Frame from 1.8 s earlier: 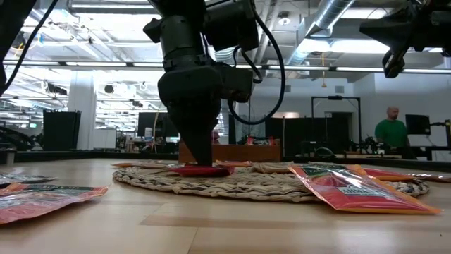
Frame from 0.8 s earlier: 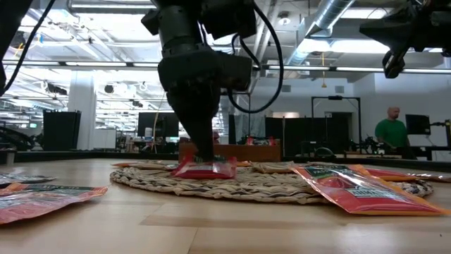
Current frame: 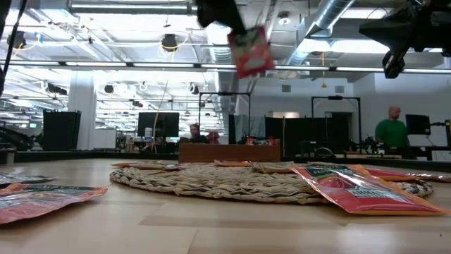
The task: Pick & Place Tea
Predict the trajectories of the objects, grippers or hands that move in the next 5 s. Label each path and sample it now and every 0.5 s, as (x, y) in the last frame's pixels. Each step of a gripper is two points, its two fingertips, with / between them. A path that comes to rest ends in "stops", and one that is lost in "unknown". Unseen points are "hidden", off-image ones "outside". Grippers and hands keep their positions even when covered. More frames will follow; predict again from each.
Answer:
red tea packet: (251, 52) (254, 78) (257, 104) (259, 121) (262, 126) (261, 132) (261, 139) stops
robot's left gripper: (246, 32)/(246, 32) (254, 39)/(254, 39) (264, 88)/(264, 88) (258, 106)/(258, 106) (257, 120)/(257, 120) (260, 119)/(260, 119) (260, 129)/(260, 129) (261, 129)/(261, 129) (262, 128)/(263, 128) (254, 121)/(256, 119) (238, 42)/(240, 26)

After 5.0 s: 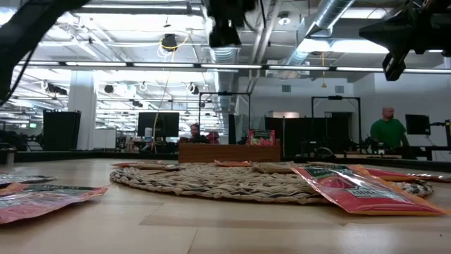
robot's left gripper: (238, 42)/(240, 26) outside (255, 17)/outside (197, 32)/(197, 6) (140, 35)/(134, 11) (103, 63)/(94, 41) (91, 90)/(86, 72) stops
robot's right gripper: (359, 33)/(359, 33) (359, 33)/(359, 33) (359, 33)/(359, 33) (359, 33)/(359, 33) (367, 6)/(367, 6) (356, 15)/(356, 15) (344, 45)/(344, 45) (321, 90)/(323, 95) (323, 127)/(329, 132) (324, 153)/(329, 156) (323, 160)/(328, 163)

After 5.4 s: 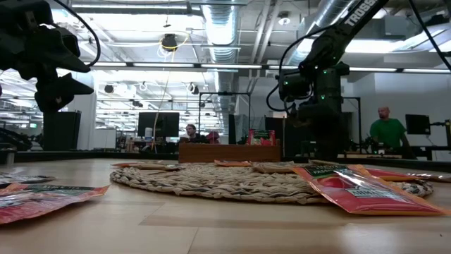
beige tea packet: (327, 164) (327, 164) (328, 165) (328, 166) (328, 166) (328, 166) (330, 166) (331, 159) (324, 129) (299, 91) (258, 67)
robot's left gripper: (92, 91)/(87, 72) (92, 91)/(87, 72) (92, 91)/(87, 72) (92, 91)/(87, 72) (91, 91)/(88, 72) (91, 91)/(88, 72) (91, 91)/(88, 72) (93, 89)/(89, 70) (99, 74)/(94, 53) (106, 57)/(100, 34) (120, 44)/(116, 22)
robot's right gripper: (324, 164)/(329, 166) (325, 164)/(330, 166) (333, 166)/(338, 165) (327, 150)/(331, 151) (338, 162)/(341, 164) (344, 176)/(346, 176) (340, 169)/(341, 169) (345, 167)/(345, 167) (331, 127)/(331, 127) (309, 74)/(309, 74) (270, 46)/(270, 46)

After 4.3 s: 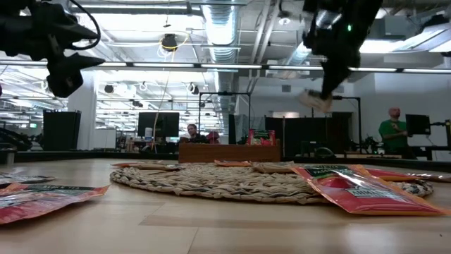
beige tea packet: (315, 100) (274, 76) (234, 53) (218, 42) (212, 37) (214, 40) (213, 40) (211, 39) (209, 38) stops
robot's left gripper: (104, 61)/(98, 38) (113, 53)/(109, 31) (136, 36)/(132, 13) (172, 15)/outside (205, 19)/outside (201, 33)/(206, 13) (198, 41)/(204, 24) (203, 43)/(209, 25) (204, 44)/(210, 27) (208, 30)/(208, 30) (208, 30)/(208, 30)
robot's right gripper: (323, 99)/(323, 99) (286, 45)/(286, 45) (243, 46)/(243, 46) (222, 42)/(222, 42) (222, 35)/(222, 35) (226, 39)/(226, 39) (224, 38)/(224, 38) (222, 34)/(222, 34) stops

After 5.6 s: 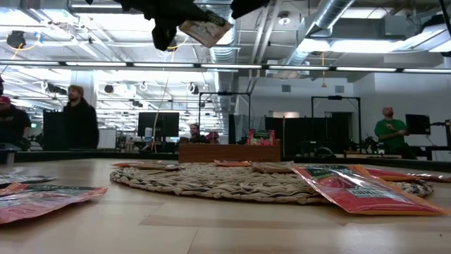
beige tea packet: (206, 29) (210, 20) (213, 15) (215, 10) (218, 11) (219, 9) (219, 12) (219, 16) (227, 33) (237, 73) (233, 102)
robot's left gripper: (208, 19)/(208, 19) (211, 8)/(211, 8) (213, 3)/(213, 3) outside outside outside outside (219, 5)/(219, 3) (205, 17)/(208, 1) (144, 67)/(148, 56) (133, 81)/(137, 75)
robot's right gripper: (233, 11)/(233, 18) outside/(225, 7) outside/(223, 4) outside outside outside (228, 3)/(228, 3) (229, 6)/(229, 6) (234, 22)/(234, 22) (241, 60)/(241, 60) (233, 92)/(233, 92)

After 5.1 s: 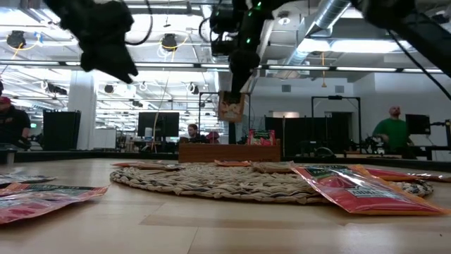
beige tea packet: (231, 107) (229, 127) (230, 132) (231, 135) (232, 137) (232, 142) stops
robot's left gripper: (132, 82)/(137, 76) (127, 80)/(128, 68) (126, 82)/(126, 69) (126, 82)/(126, 69) (126, 82)/(126, 68) (126, 81)/(125, 68) (125, 81)/(125, 67) (125, 81)/(124, 67) (125, 80)/(124, 66) (124, 79)/(123, 64) (123, 79)/(121, 63)
robot's right gripper: (232, 97)/(232, 97) (229, 121)/(229, 121) (228, 122)/(228, 122) (231, 123)/(231, 123) (231, 128)/(231, 128) (231, 133)/(231, 133) (231, 136)/(231, 136) (230, 136)/(230, 136) (229, 117)/(230, 115) (262, 52)/(262, 58) (359, 48)/(355, 56)

